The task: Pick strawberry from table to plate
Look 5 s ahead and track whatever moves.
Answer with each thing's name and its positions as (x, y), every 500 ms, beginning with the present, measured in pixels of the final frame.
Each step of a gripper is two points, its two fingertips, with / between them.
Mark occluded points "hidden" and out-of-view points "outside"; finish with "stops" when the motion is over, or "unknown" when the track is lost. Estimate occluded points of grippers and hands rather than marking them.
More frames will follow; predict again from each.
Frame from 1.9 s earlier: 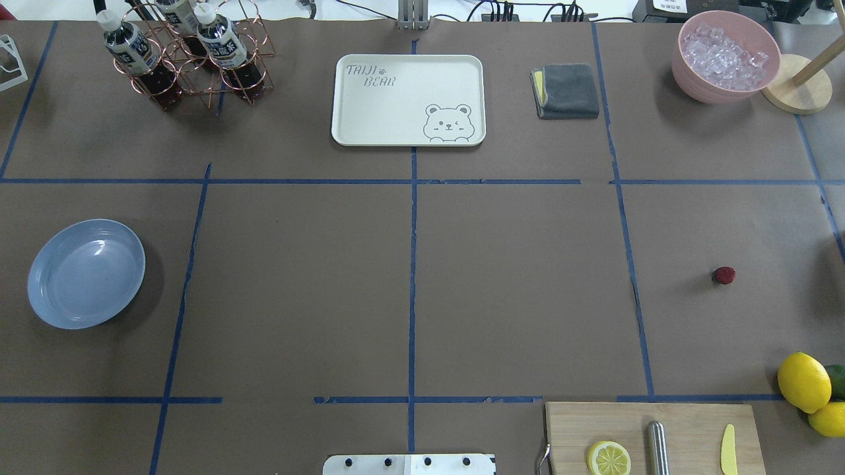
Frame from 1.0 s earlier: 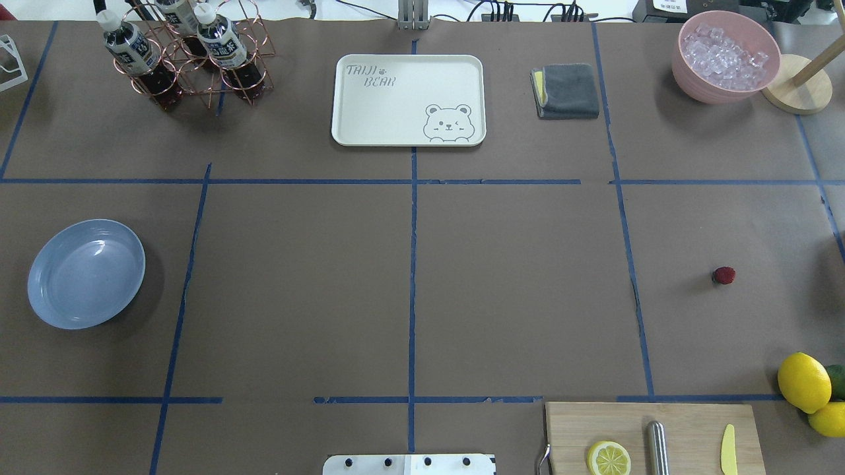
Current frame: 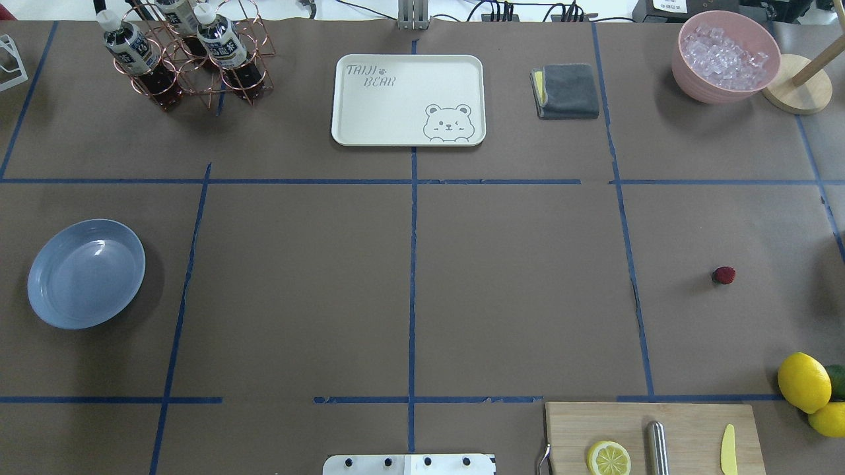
blue plate: (86, 273) (86, 273) (88, 273) (90, 273) (104, 268) (138, 254) (231, 198) (316, 232) (400, 265) (414, 278) (415, 284)
robot's left gripper: outside outside/(35, 257) (26, 271)/(57, 268) (39, 273)/(46, 272) (44, 272)/(46, 272) (81, 253)/(83, 253) (182, 204)/(184, 203) (310, 241)/(311, 240) (354, 285)/(356, 284) (354, 295)/(364, 290) (310, 269)/(355, 252)
robot's right gripper: outside outside outside outside outside outside outside (790, 176)/(838, 181) (756, 189)/(805, 193) (741, 199)/(790, 202) (728, 216)/(778, 217)

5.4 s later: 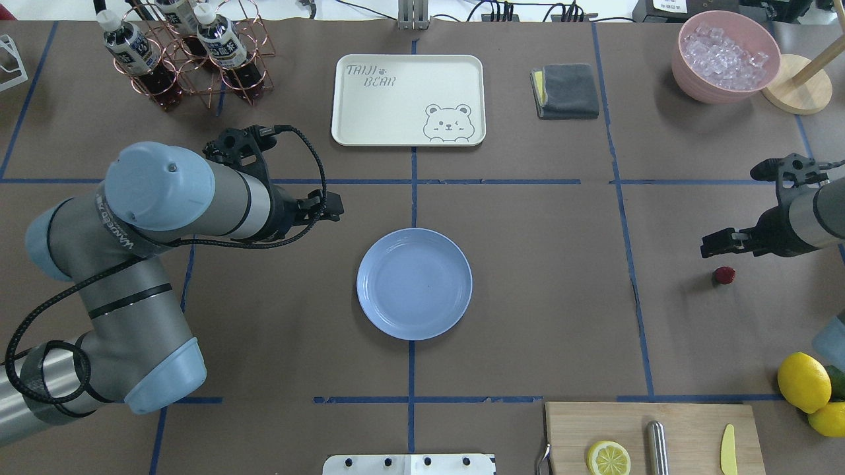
red strawberry: (723, 276) (723, 276) hidden hidden hidden hidden (488, 257) hidden hidden (407, 278) (407, 278)
robot's left gripper: (286, 232)/(335, 216) (280, 222)/(330, 206) (278, 218)/(328, 203) (277, 217)/(327, 202) (267, 209)/(317, 196) (216, 184)/(269, 181) (131, 161)/(184, 168) (53, 139)/(106, 154) (37, 136)/(91, 151) (26, 128)/(80, 144) outside/(43, 127)
robot's right gripper: (705, 250)/(753, 249) (707, 271)/(753, 269) (705, 280)/(739, 278) (707, 277)/(724, 276) (675, 257)/(691, 256) (571, 234)/(588, 234) (460, 264)/(479, 265) (407, 282)/(426, 283) (400, 282)/(418, 283) (392, 278)/(421, 280) (398, 249)/(450, 254)

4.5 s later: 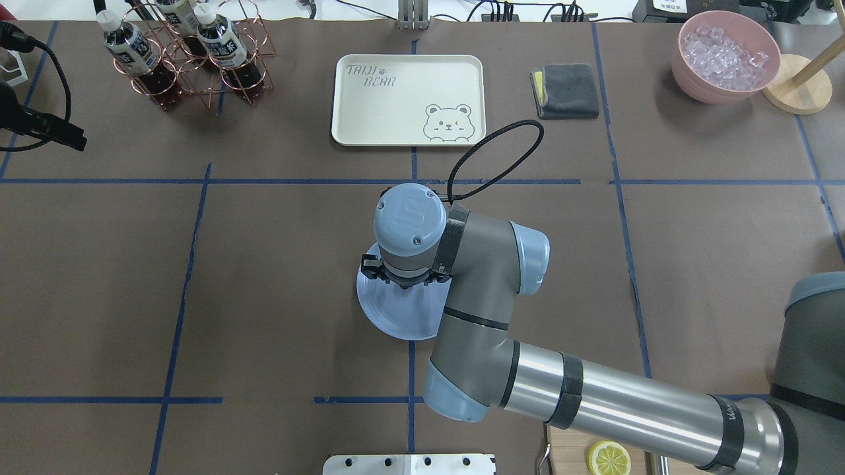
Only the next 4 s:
robot's left gripper: (25, 128)/(80, 144) outside/(41, 127) outside outside outside outside outside outside outside
robot's right gripper: (391, 278)/(422, 280) (400, 247)/(452, 253) (510, 202)/(566, 206) (686, 168)/(741, 159) outside outside outside stops

